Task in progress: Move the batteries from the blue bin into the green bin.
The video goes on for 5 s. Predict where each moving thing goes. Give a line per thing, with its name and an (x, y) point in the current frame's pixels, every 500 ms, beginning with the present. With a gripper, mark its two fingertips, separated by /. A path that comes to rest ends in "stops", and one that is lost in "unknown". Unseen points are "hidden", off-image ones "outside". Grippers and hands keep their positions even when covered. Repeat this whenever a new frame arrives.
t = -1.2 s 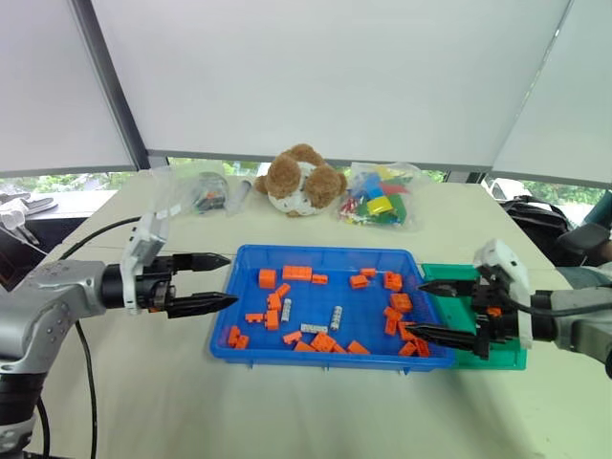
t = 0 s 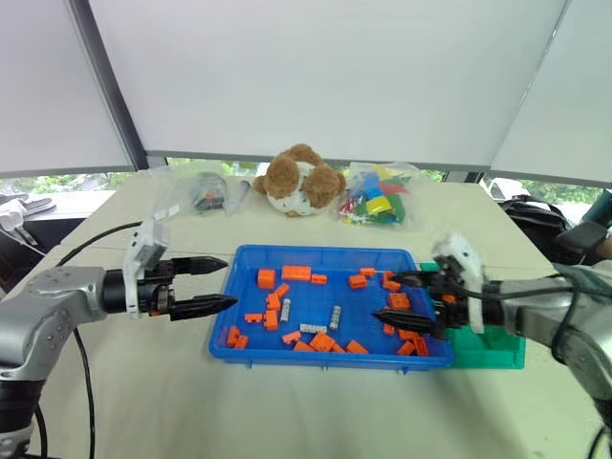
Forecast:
grey battery: (286, 310) (286, 310) (285, 309) (284, 307) (321, 287) (414, 271) (466, 312) (471, 346) hidden hidden hidden
left gripper: (229, 264)/(238, 300) (218, 261)/(227, 297) (213, 261)/(221, 299) (219, 263)/(221, 305) (232, 265)/(232, 309) (253, 265)/(252, 310) (261, 262)/(260, 307) (260, 258)/(259, 301) stops
right gripper: (387, 278)/(371, 314) (331, 282)/(318, 316) (292, 290)/(282, 325) (284, 291)/(278, 321) (324, 273)/(314, 297) (422, 260)/(402, 277) (466, 266)/(442, 284) (387, 272)/(369, 303) (330, 295)/(324, 312) (320, 304)/(315, 318) (317, 313)/(310, 327)

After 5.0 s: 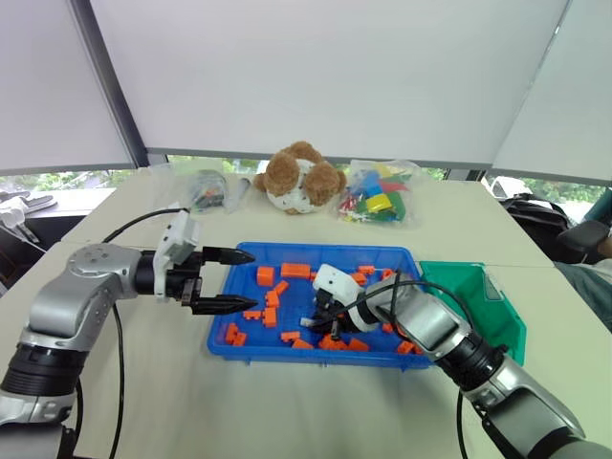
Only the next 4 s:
grey battery: (313, 323) (340, 284) (405, 276) (475, 310) (476, 317) (476, 317) (476, 317) (476, 317) (481, 318)
grey battery: hidden hidden (338, 316) (338, 316) (338, 316) (338, 316) (338, 316) (342, 306) (463, 282)
right gripper: (317, 313)/(310, 327) (343, 277)/(336, 288) (412, 266)/(401, 276) (465, 270)/(444, 286) (399, 264)/(375, 289) (364, 275)/(349, 305) (330, 286)/(323, 320) (337, 289)/(335, 320) (464, 276)/(456, 295)

